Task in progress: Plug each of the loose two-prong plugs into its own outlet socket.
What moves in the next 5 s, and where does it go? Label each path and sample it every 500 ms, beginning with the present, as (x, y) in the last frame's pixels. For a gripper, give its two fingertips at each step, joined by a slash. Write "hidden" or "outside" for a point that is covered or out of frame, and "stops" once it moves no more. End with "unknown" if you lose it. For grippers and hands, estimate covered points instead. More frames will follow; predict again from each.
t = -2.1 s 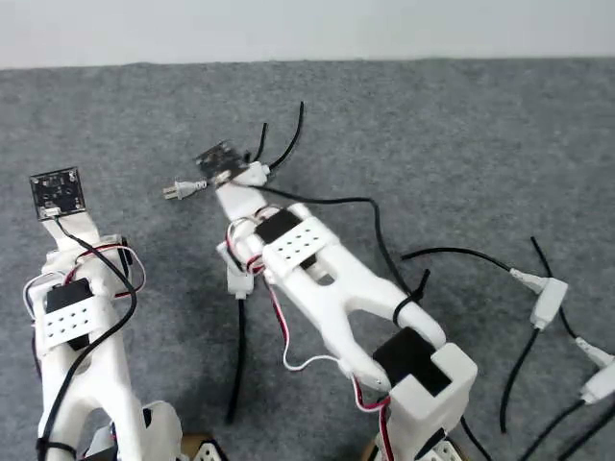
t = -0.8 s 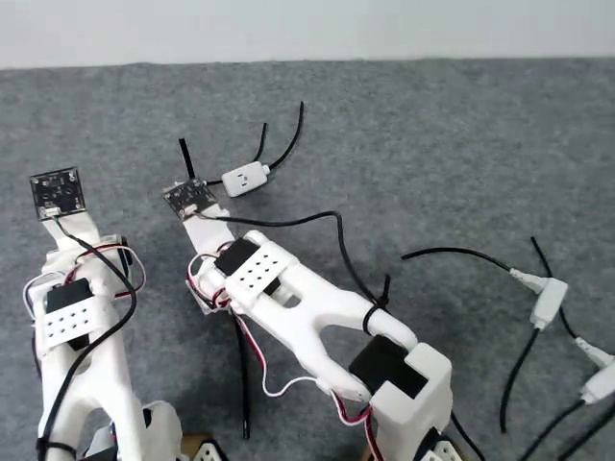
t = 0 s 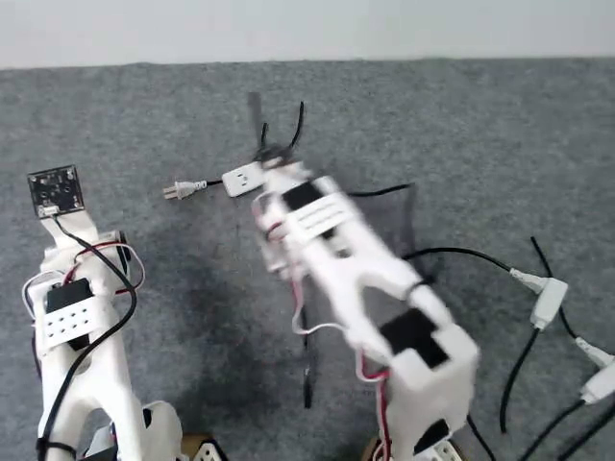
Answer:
white outlet with inserted plug and black cords: (286, 250) (447, 241) (462, 255) (476, 269) (488, 280) stops
white outlet socket with black cord: (259, 168) (259, 168) (259, 168) (259, 168) (259, 168) (259, 168) (262, 167) (272, 164) (267, 196) (254, 241) (253, 249)
left gripper: (108, 269)/(123, 263) (133, 261)/(157, 259) (162, 238)/(189, 238) (191, 215)/(220, 217) (213, 193)/(245, 200) (213, 180)/(244, 201) (229, 178)/(258, 202) (238, 179)/(262, 200) (235, 219)/(258, 235) (228, 272)/(252, 284) (230, 280)/(255, 295)
right gripper: (275, 264)/(299, 256) (430, 252)/(456, 257) (444, 262)/(472, 270) (458, 272)/(487, 282) (468, 279)/(499, 292) (465, 279)/(500, 291) stops

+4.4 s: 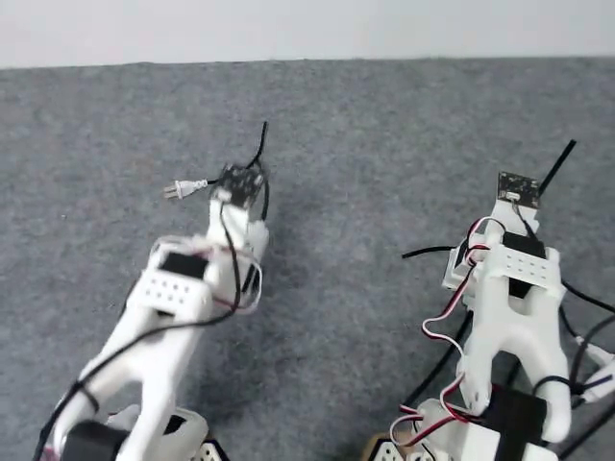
white outlet socket with black cord: (254, 240) (253, 247) (252, 254) (252, 258) (252, 258) (253, 258) (254, 259) (253, 259) (252, 257) (248, 257) (230, 257)
left gripper: (228, 271)/(252, 282) (229, 278)/(255, 293) (231, 286)/(258, 303) (232, 290)/(261, 310) (234, 291)/(264, 311) (235, 291)/(268, 313) (240, 295)/(275, 322) (238, 294)/(272, 319) (237, 291)/(273, 314) (232, 291)/(267, 311) (211, 291)/(246, 307)

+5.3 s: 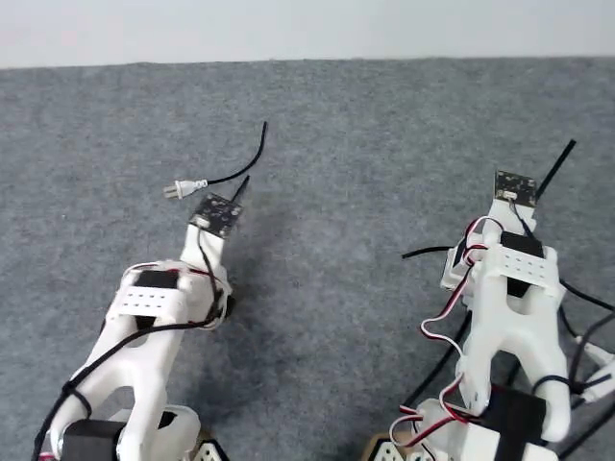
white outlet socket with black cord: (212, 256) (202, 255) (202, 255) (202, 255) (202, 255) (202, 256) (192, 258) (136, 249) (80, 240) (38, 236) (38, 236)
left gripper: (192, 292)/(229, 306) (167, 293)/(199, 306) (160, 286)/(192, 300) (158, 273)/(193, 283) (164, 257)/(202, 265) (174, 275)/(207, 287) (168, 282)/(198, 290) (127, 281)/(157, 281) (85, 280)/(115, 272) (51, 278)/(82, 264) (53, 279)/(84, 263)
right gripper: (461, 279)/(499, 290) (457, 280)/(496, 288) (456, 280)/(495, 287) (455, 280)/(494, 286) (452, 279)/(490, 284) (452, 279)/(490, 284) (438, 279)/(474, 282) (369, 282)/(395, 271) (300, 285)/(316, 259) (233, 262)/(244, 230) (197, 218)/(207, 188)

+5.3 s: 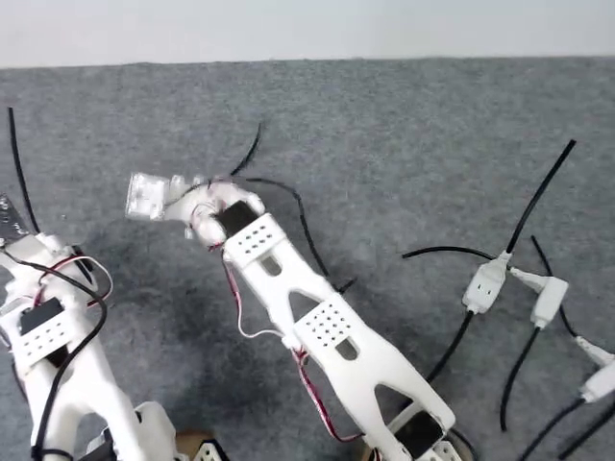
white outlet socket with black cord: (41, 238) (41, 238) (41, 238) (42, 239) (43, 240) (43, 240) (47, 241) (78, 242) (141, 243) (205, 244) (231, 256)
white two-prong plug with black cord: (213, 181) (221, 188) (221, 188) (219, 193) (220, 197) (220, 197) (222, 200) (241, 208) (279, 218) (316, 228) (332, 248)
left gripper: (57, 280)/(89, 265) (57, 280)/(91, 268) (57, 280)/(91, 268) (57, 282)/(92, 269) (58, 282)/(92, 270) (58, 282)/(92, 270) (61, 282)/(95, 270) (86, 282)/(119, 271) (138, 280)/(170, 276) (190, 278)/(221, 280) (207, 286)/(240, 296)
right gripper: (196, 213)/(203, 184) (199, 217)/(205, 188) (202, 219)/(203, 191) (202, 218)/(202, 194) (201, 220)/(201, 201) (198, 222)/(199, 204) (199, 224)/(198, 206) (219, 227)/(216, 210) (256, 227)/(260, 211) (293, 227)/(304, 213) (314, 255)/(327, 241)

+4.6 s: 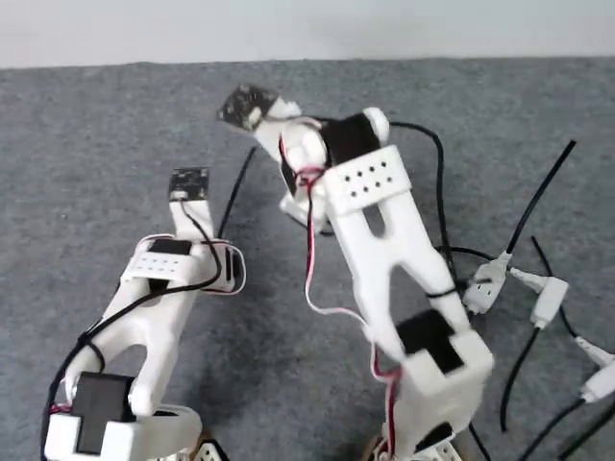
white outlet socket with black cord: (217, 244) (234, 259) (251, 274) (258, 280) stops
white two-prong plug with black cord: (324, 230) (334, 252) (344, 274) (345, 278) (339, 293) (338, 293) (335, 292) (332, 292) (330, 292) (320, 296) (327, 297)
left gripper: (200, 278)/(232, 280) (208, 288)/(242, 300) (217, 299)/(252, 320) (217, 304)/(248, 327) (206, 305)/(228, 325) stops
right gripper: (301, 227)/(313, 213) (318, 261)/(331, 248) (334, 296)/(348, 284) (338, 315)/(352, 304) (330, 327)/(347, 323) (327, 323)/(344, 324) (323, 324)/(341, 325) (320, 325)/(337, 326) (318, 324)/(335, 325) (309, 329)/(326, 329) (319, 330)/(336, 328)

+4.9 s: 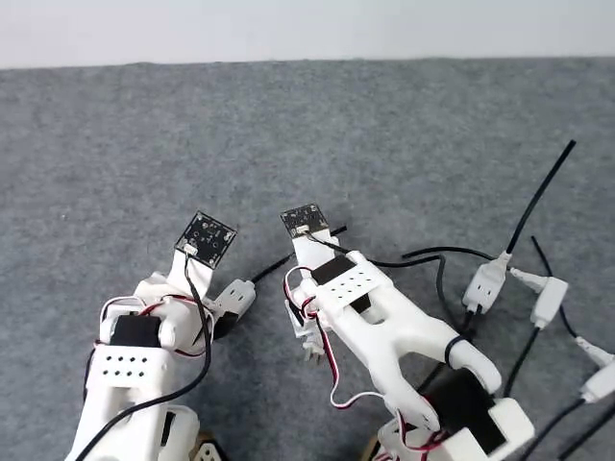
white two-prong plug with black cord: (317, 300) (366, 287) (405, 280) (406, 291) (407, 293) stops
right gripper: (307, 333)/(324, 332) (369, 317)/(385, 310) (417, 308)/(433, 296) (417, 313)/(436, 299) (419, 318)/(440, 303) (421, 322)/(442, 307) (424, 322)/(446, 306) (428, 322)/(449, 306) (426, 321)/(447, 305) (422, 321)/(444, 305) (418, 325)/(440, 310)

